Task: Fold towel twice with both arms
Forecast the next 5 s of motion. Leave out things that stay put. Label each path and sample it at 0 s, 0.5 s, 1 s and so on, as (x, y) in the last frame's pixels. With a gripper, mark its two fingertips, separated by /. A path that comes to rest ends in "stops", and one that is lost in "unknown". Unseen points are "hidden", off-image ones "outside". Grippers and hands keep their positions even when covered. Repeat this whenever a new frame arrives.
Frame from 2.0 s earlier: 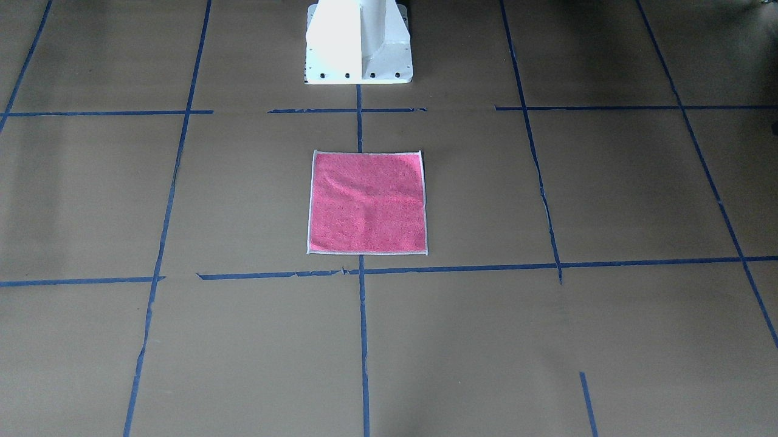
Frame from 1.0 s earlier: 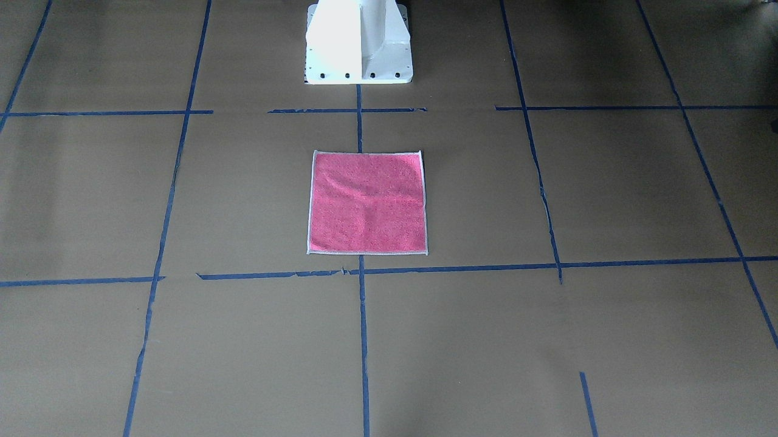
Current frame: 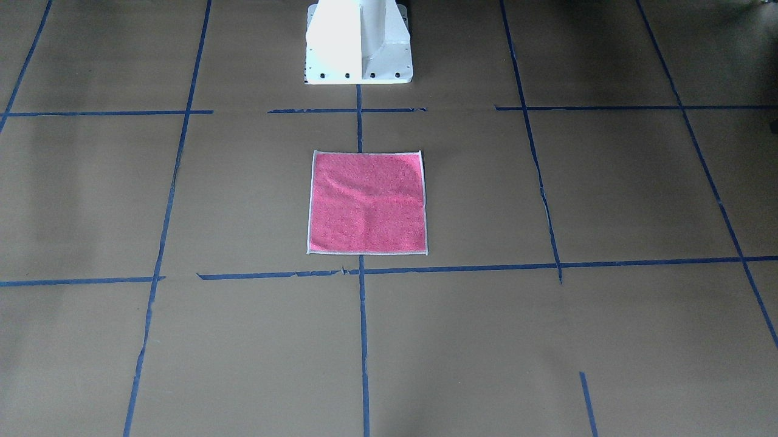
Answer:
robot's left gripper: outside/(776, 131) outside/(775, 136) outside/(767, 138) outside/(766, 138) outside/(766, 138) outside/(765, 137) outside/(763, 137) outside/(753, 140) (682, 172)/(643, 170) (536, 173)/(498, 179) (440, 146)/(407, 157)
robot's right gripper: outside (63, 156)/(19, 154) (192, 157)/(152, 155) (307, 152)/(271, 142) (326, 155)/(295, 141) (330, 161)/(305, 146) (326, 161)/(311, 151) (320, 156)/(319, 156) (313, 153)/(312, 153) (304, 149)/(303, 149) (304, 147)/(304, 147)

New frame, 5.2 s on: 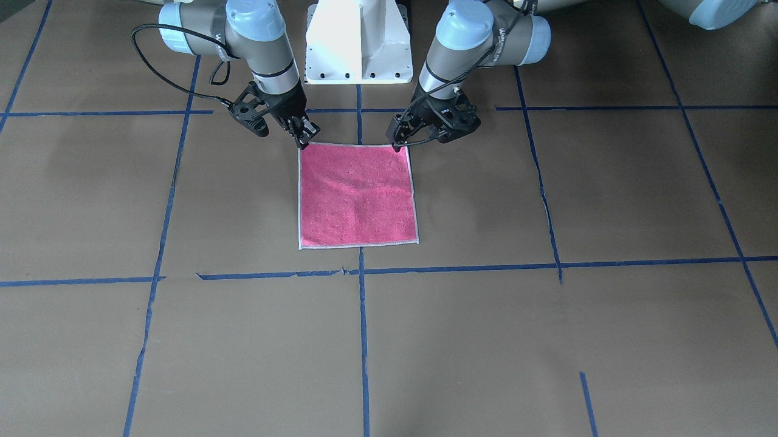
pink and grey towel: (356, 195) (356, 195) (356, 195) (356, 195) (356, 195) (355, 192) (352, 185) (352, 197) (353, 208) (354, 213) (355, 215)
robot's left gripper: (428, 140)/(395, 152) (419, 142)/(389, 154) (418, 145)/(390, 156) (413, 146)/(391, 155) (403, 150)/(399, 151) (395, 143)/(395, 143) (391, 138)/(391, 138) (396, 177)/(395, 177) (407, 195)/(406, 195) (407, 205)/(406, 205) (414, 216)/(403, 221)
robot's right gripper: (304, 146)/(304, 146) (305, 146)/(304, 146) (305, 146)/(305, 146) (305, 146)/(304, 146) (305, 146)/(304, 146) (305, 143)/(305, 143) (297, 135)/(297, 135) (297, 175)/(297, 174) (297, 211)/(297, 211) (295, 220)/(293, 218) (304, 233)/(287, 217)

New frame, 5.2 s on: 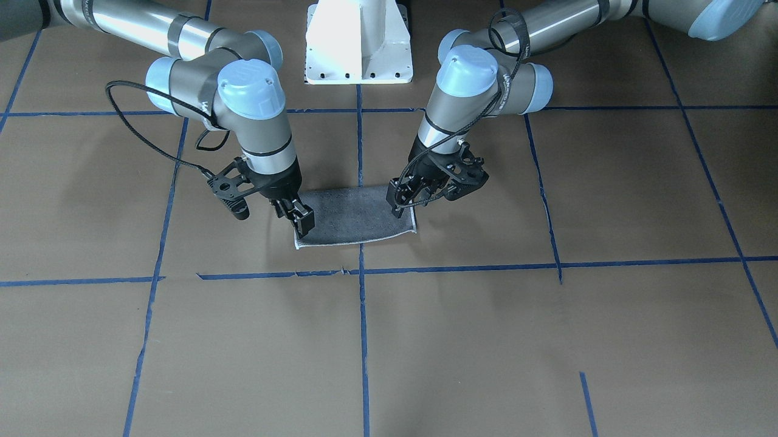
pink and grey towel: (355, 216) (355, 216) (355, 216) (355, 216) (355, 216) (358, 217) (355, 219) (339, 220) (335, 218) stops
robot's left gripper: (420, 207)/(396, 218) (418, 187)/(396, 200) (411, 178)/(391, 192) (414, 184)/(395, 198) (404, 194)/(404, 194) (417, 206)/(417, 207) (373, 205)/(373, 205) (328, 205)/(327, 205) (312, 194)/(302, 196) (322, 180)/(280, 182) (384, 188)/(341, 187)
robot's right gripper: (302, 235)/(283, 216) (262, 241)/(241, 219) (239, 244)/(212, 216) (234, 240)/(207, 213) (233, 239)/(206, 212) (218, 236)/(191, 210) (187, 231)/(157, 207) (181, 230)/(152, 205) (179, 229)/(150, 204) (178, 227)/(149, 203) (139, 226)/(106, 204)

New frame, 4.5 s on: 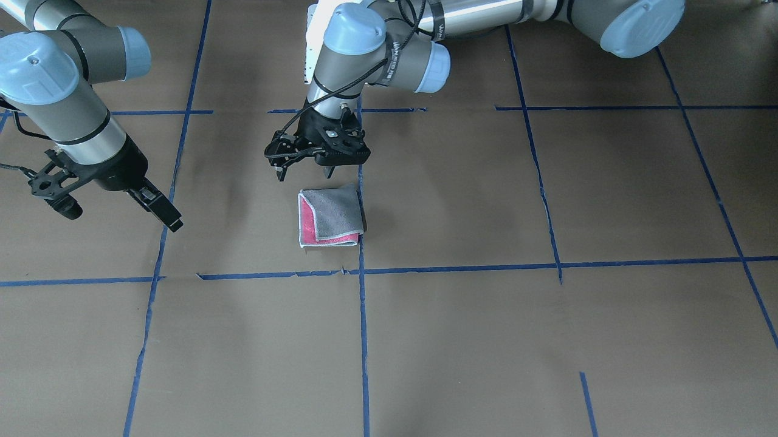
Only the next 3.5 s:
robot's left gripper: (323, 179)/(281, 182) (393, 190)/(349, 188) (540, 219)/(496, 211) (699, 226)/(651, 211) outside/(770, 185) outside outside outside
robot's right gripper: (177, 227)/(148, 203) (133, 226)/(100, 205) (45, 224)/(1, 212) outside outside stops

